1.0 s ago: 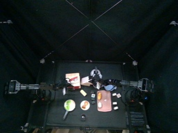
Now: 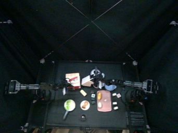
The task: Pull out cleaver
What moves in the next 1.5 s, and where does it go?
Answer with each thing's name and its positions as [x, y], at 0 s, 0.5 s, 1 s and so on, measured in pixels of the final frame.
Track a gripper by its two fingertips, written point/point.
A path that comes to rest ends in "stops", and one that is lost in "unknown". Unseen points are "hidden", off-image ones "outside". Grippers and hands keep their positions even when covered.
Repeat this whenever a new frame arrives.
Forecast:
toy cleaver: [90, 78] [91, 78] [93, 79] [95, 79]
right gripper: [92, 79]/[92, 76] [92, 78]/[92, 76] [94, 78]/[94, 77] [96, 79]/[96, 77]

